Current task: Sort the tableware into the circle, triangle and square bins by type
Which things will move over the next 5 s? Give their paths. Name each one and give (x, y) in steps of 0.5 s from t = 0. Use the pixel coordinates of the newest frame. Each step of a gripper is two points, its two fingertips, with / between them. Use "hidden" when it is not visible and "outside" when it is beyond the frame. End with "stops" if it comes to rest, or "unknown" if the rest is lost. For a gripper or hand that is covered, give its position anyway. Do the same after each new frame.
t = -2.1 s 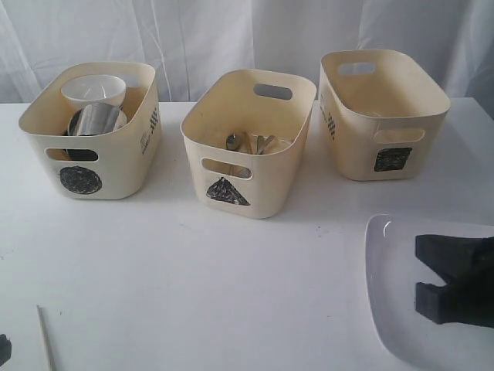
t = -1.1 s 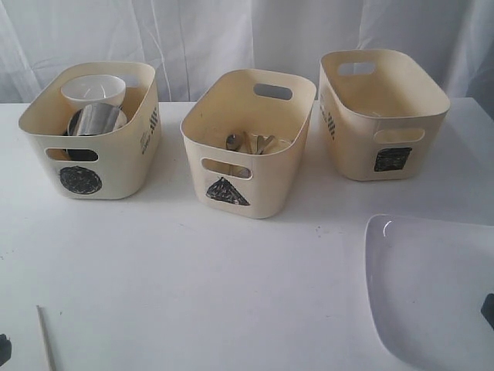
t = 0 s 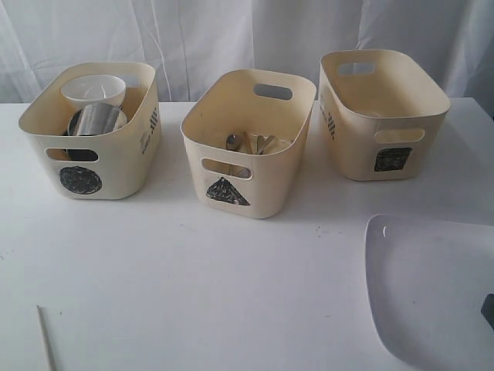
robot's left gripper: outside outside outside (15, 224)/(19, 225) (46, 244)/(50, 244) (31, 323)/(43, 319) (0, 368)/(65, 328) outside/(78, 342) outside/(89, 345) outside/(90, 354) outside

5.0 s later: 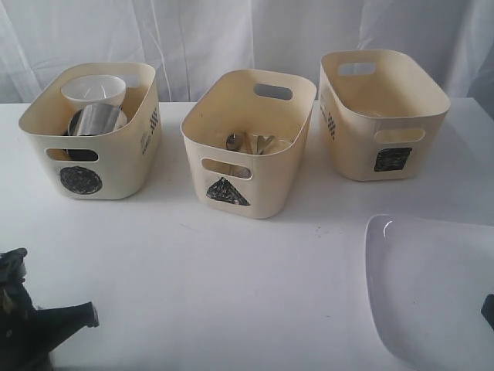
wooden chopstick: hidden (88, 199) (148, 80) (192, 65) (219, 58) (232, 71) (247, 106) (270, 131) stops
robot's left gripper: outside (81, 162)/(93, 161) (171, 57)/(180, 58) (194, 7)/(203, 8) (232, 17)/(241, 19) (242, 36)/(251, 39) (222, 36)/(252, 42) (118, 117)/(124, 119) (16, 228)/(19, 230) outside outside

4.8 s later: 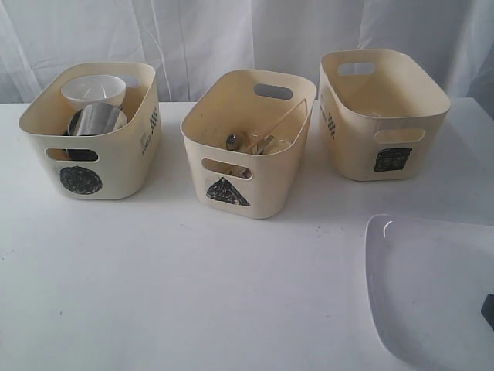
robot's left gripper: outside outside outside outside/(1, 331) stops
robot's right gripper: (488, 305)/(488, 305) (488, 305)/(488, 305) (488, 305)/(488, 305) (488, 305)/(488, 305) (488, 305)/(488, 305) (488, 305)/(488, 305) outside outside outside outside outside

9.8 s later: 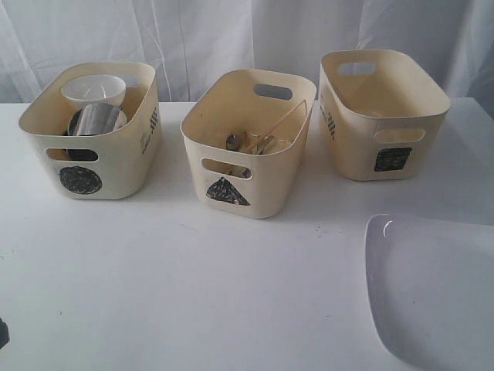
white square plate: (445, 294) (445, 294) (445, 294) (445, 294) (445, 294) (445, 294) (445, 294) (434, 293) (414, 290) (401, 288) (401, 288)
robot's right gripper: outside outside outside outside outside outside outside outside outside (492, 274)/(492, 274) outside

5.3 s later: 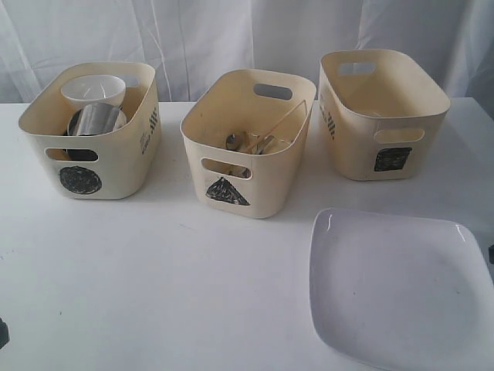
white square plate: (401, 288) (401, 288) (401, 288) (397, 289) (389, 289) (377, 291) (382, 263) (391, 213) (420, 194) (434, 144) (441, 111)
robot's right gripper: (490, 259)/outside (490, 260)/outside (473, 276)/outside (460, 286)/(491, 301) (444, 287)/(471, 305) (452, 298)/(456, 300) (455, 250)/(457, 251) (480, 197)/(482, 198) outside outside outside

